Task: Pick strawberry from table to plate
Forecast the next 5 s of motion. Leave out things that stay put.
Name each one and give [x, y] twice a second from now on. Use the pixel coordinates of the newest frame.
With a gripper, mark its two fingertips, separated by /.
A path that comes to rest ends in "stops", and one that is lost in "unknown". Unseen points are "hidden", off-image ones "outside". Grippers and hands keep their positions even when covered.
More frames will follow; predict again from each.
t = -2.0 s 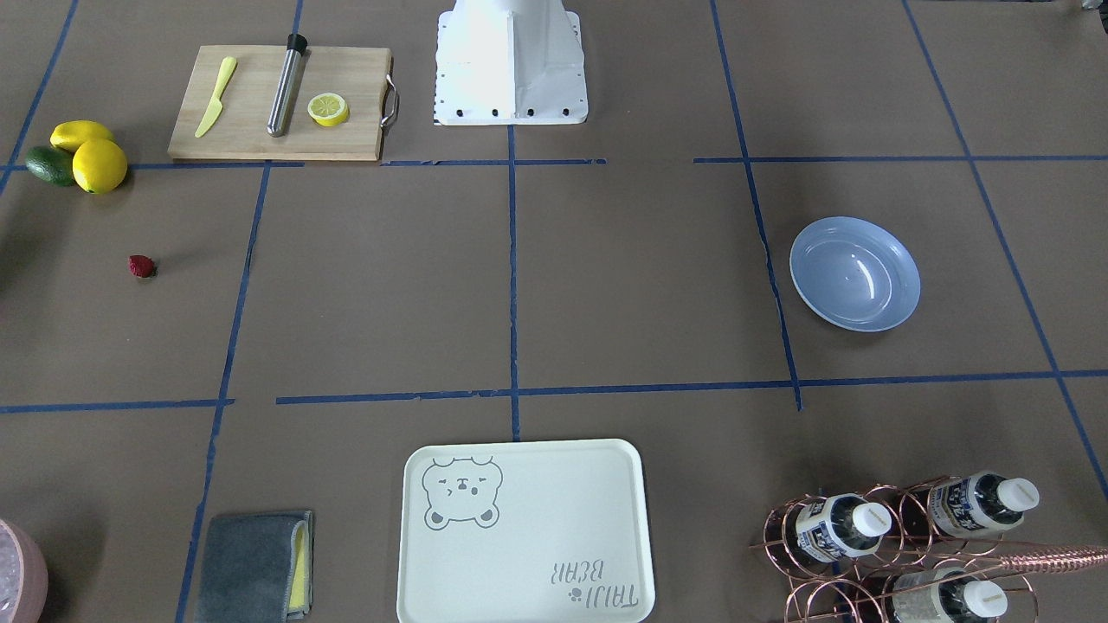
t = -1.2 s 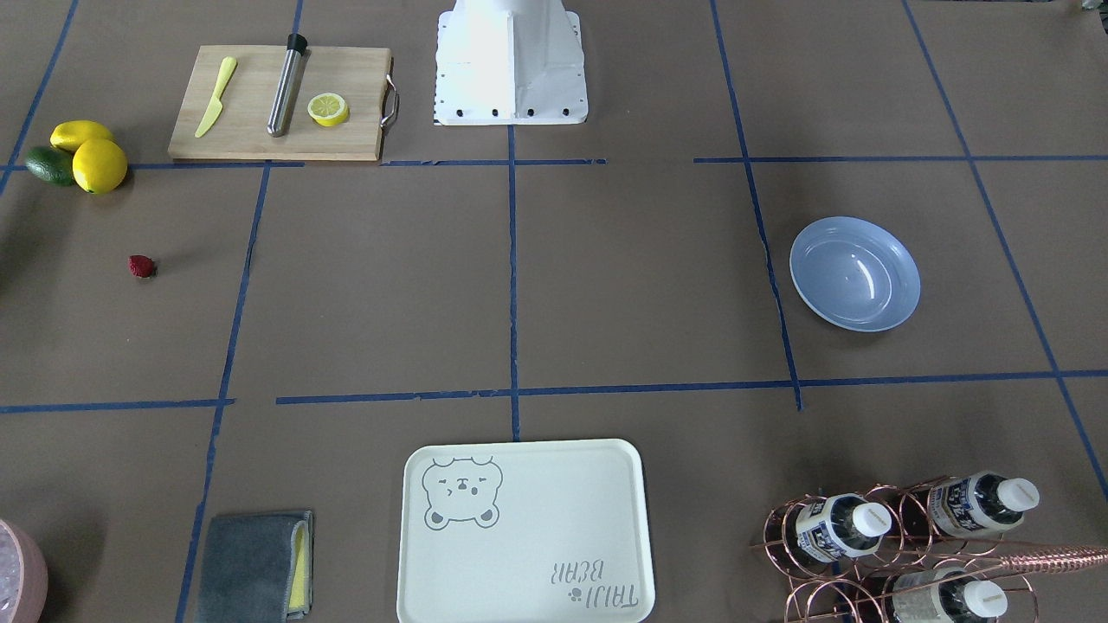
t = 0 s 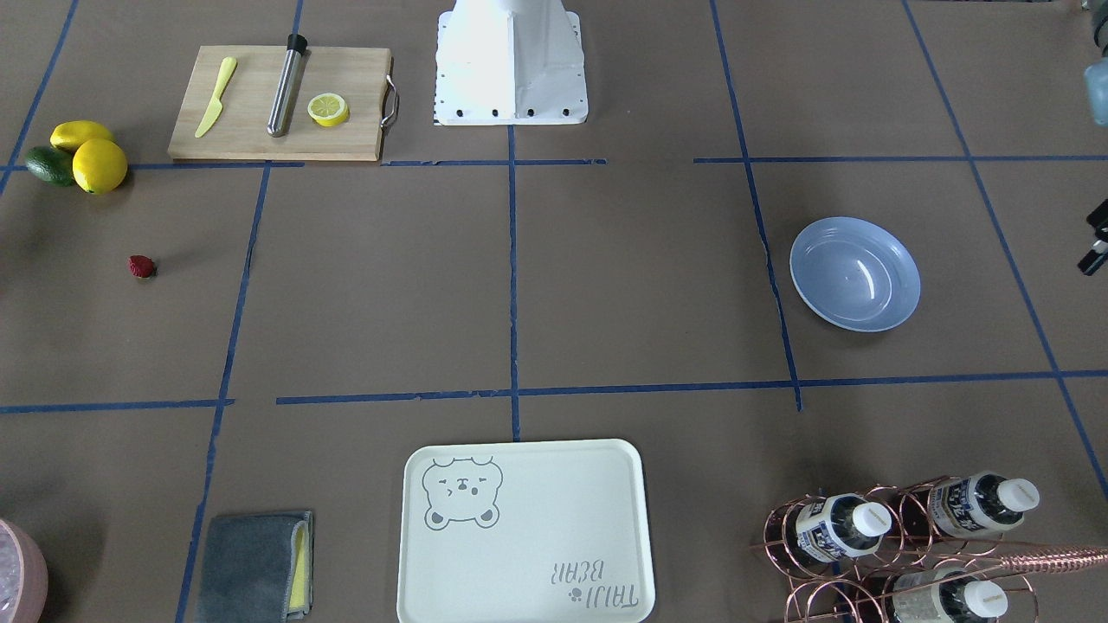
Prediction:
blue plate: [855, 273] [855, 273] [855, 273] [822, 274] [764, 274] [707, 275] [619, 273] [509, 270] stops
right gripper: [1084, 270]/[1106, 280] [1020, 277]/[1049, 287] [957, 284]/[989, 293] [895, 286]/[924, 294] [835, 285]/[855, 291] [775, 283]/[786, 289] [684, 278]/[690, 284] [569, 272]/[575, 279] [562, 271]/[586, 280] [589, 272]/[635, 285] [748, 282]/[829, 310]

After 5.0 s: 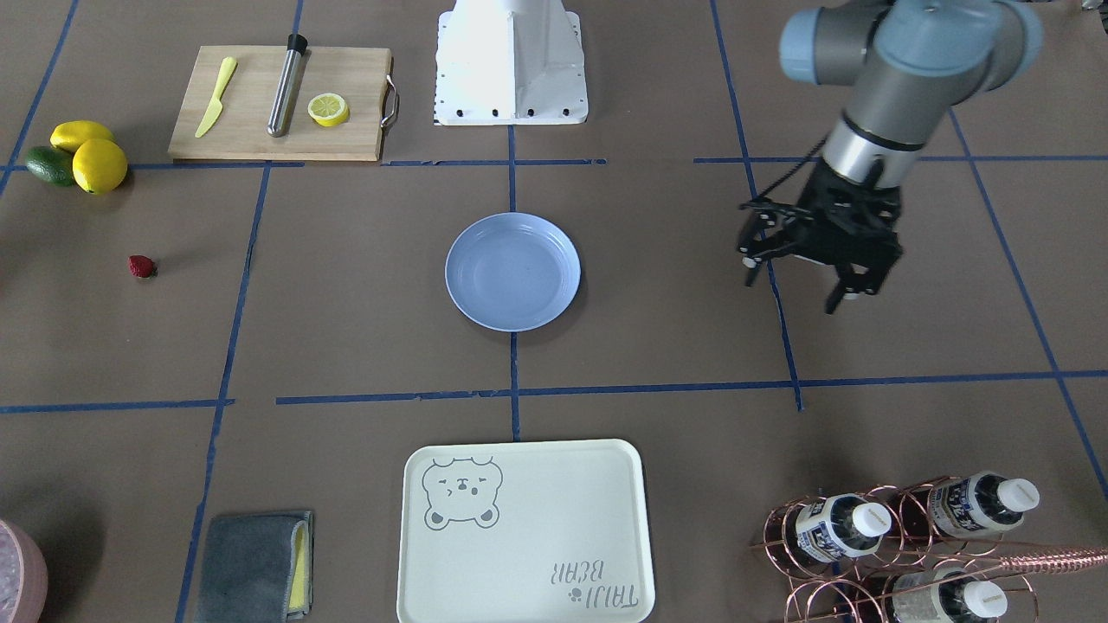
red strawberry: [142, 267] [142, 267] [142, 267] [142, 267] [142, 267] [142, 267] [219, 260] [398, 253] [508, 262] [512, 266] [514, 269]
left gripper: outside outside outside [110, 265]/[177, 246] [118, 270]/[165, 255] [127, 276]/[152, 263] [206, 271]/[229, 258] [384, 262]/[408, 251] [497, 269]/[520, 269] [501, 273]/[524, 273] [466, 279]/[496, 276]

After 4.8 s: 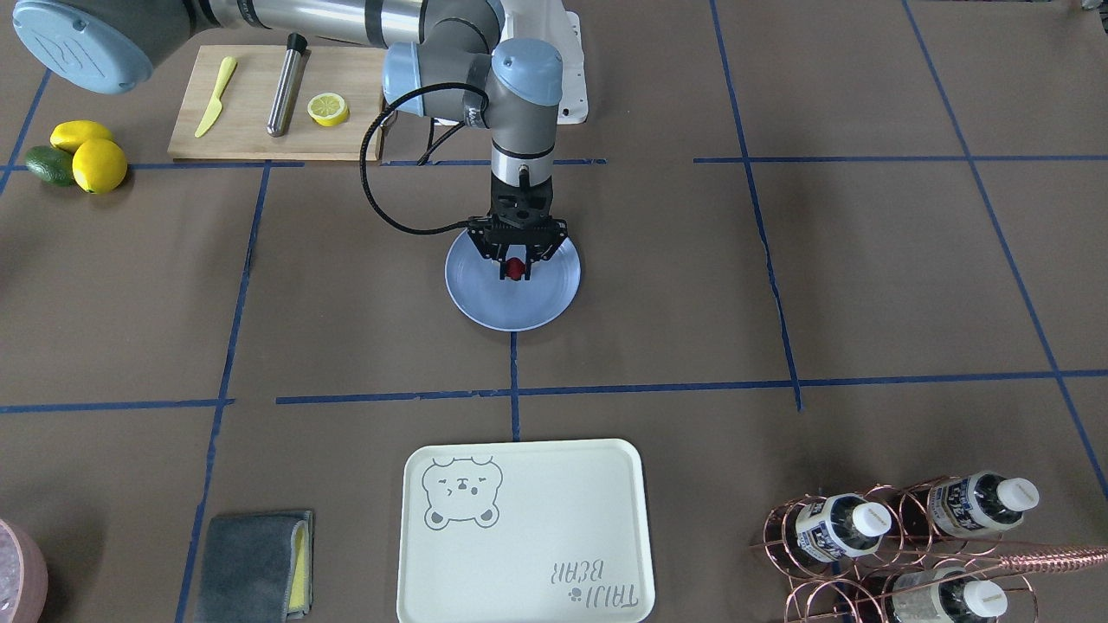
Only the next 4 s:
left gripper: [504, 275]/[526, 275] [380, 287]/[427, 277] [256, 298]/[328, 279] [166, 306]/[256, 280] outside outside outside outside outside

